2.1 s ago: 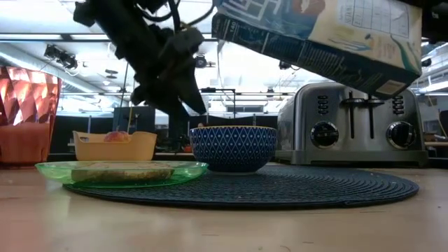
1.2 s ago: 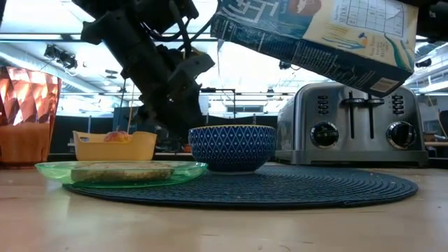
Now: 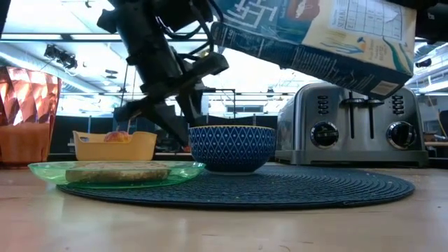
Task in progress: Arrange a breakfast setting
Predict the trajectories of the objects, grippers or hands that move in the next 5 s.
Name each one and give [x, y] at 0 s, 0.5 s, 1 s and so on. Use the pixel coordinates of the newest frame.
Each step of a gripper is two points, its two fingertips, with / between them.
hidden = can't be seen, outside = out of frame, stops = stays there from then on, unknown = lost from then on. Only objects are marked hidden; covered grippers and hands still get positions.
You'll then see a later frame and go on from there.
blue patterned bowl: [232, 148] [230, 137] [203, 142] [190, 146] stops
blue and cream cereal box: [317, 23] [316, 23] [314, 27] [313, 27] [313, 25] [308, 33] [296, 43] [287, 45] [282, 48] [277, 51] [270, 57]
robot's left gripper: [189, 146]/[202, 140] [197, 146]/[198, 145] [169, 138]/[171, 137] [161, 142]/[169, 141] [165, 120]/[181, 114] [134, 85]/[146, 76] [134, 56]/[144, 46] [135, 57]/[143, 47] [135, 57]/[143, 47] [138, 55]/[146, 45] [138, 55]/[146, 45]
robot's right gripper: outside/[350, 20] outside/[350, 20] outside/[349, 19] outside/[349, 21] outside/[348, 22] [367, 0]/[347, 27] [352, 6]/[334, 31] [339, 4]/[322, 28] [333, 8]/[317, 32] [327, 10]/[312, 32] [319, 11]/[304, 33]

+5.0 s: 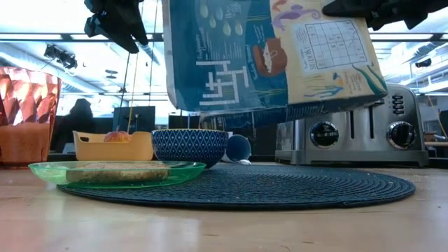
blue and cream cereal box: [270, 57] [266, 53] [262, 53] [263, 53] [263, 55] [262, 55] [262, 54] [261, 55] [259, 56] stops
robot's right gripper: [319, 11]/[304, 33] [315, 11]/[301, 33] [308, 5]/[295, 26] [310, 6]/[296, 27] [310, 4]/[295, 25] [309, 4]/[294, 26] [309, 3]/[294, 24] [309, 2]/[295, 24] [304, 3]/[290, 24] [304, 4]/[290, 24] outside/[290, 21]

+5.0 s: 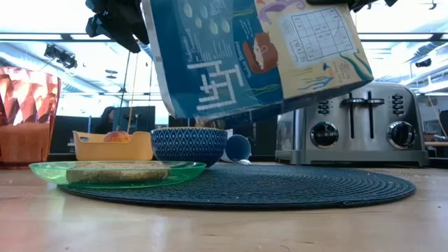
robot's right gripper: outside/[290, 21] outside/[289, 20] outside/[289, 19] outside/[290, 17] outside/[291, 19] outside/[286, 15] stops

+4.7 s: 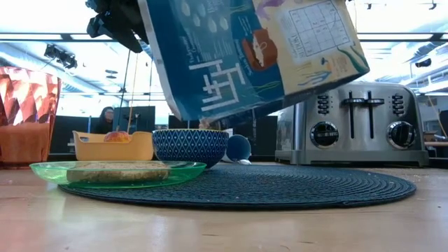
blue and cream cereal box: [253, 51] [253, 50] [249, 51] [247, 55] [246, 51] [244, 50] [245, 50] [246, 54] [254, 53] [259, 55] [265, 55]
robot's left gripper: [142, 54]/[151, 44] [143, 54]/[151, 44] [143, 53]/[152, 43] [143, 53]/[152, 43] [143, 53]/[152, 43] [143, 53]/[152, 43] [143, 53]/[152, 43] [143, 53]/[152, 42] [144, 53]/[153, 43] [144, 37]/[152, 24] [144, 26]/[152, 12]
robot's right gripper: outside/[285, 14] outside/[285, 13] outside/[282, 14] outside/[281, 19] outside/[279, 13] outside/[278, 14] outside/[277, 9] outside/[277, 14] outside/[284, 13] outside/[291, 18] [313, 5]/[299, 26]

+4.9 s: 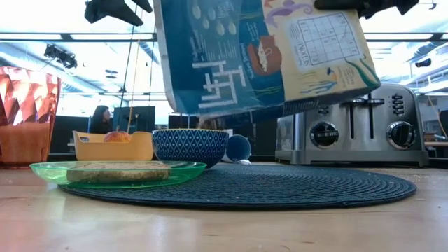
blue and cream cereal box: [264, 56] [271, 53] [275, 51] [275, 44] [282, 29] [298, 11] [305, 0] [299, 0] [293, 0] [287, 0] [280, 0]
robot's left gripper: [144, 27]/[152, 12] [145, 26]/[153, 12] [148, 24]/[156, 9] [149, 23]/[156, 8] [157, 12]/outside outside outside outside outside outside outside
robot's right gripper: [311, 5]/[297, 26] [324, 11]/[310, 31] [330, 13]/[315, 35] [332, 13]/[317, 34] [343, 0]/[326, 23] outside outside outside outside outside outside

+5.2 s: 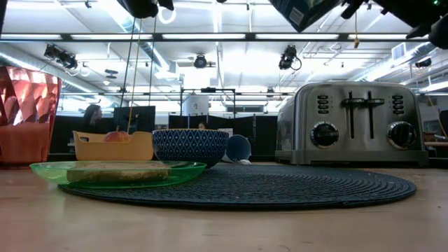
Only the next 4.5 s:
blue and cream cereal box: [278, 0] [270, 0] [252, 0] hidden hidden hidden hidden hidden hidden hidden
robot's right gripper: outside outside outside/[335, 15] outside outside outside outside outside outside outside

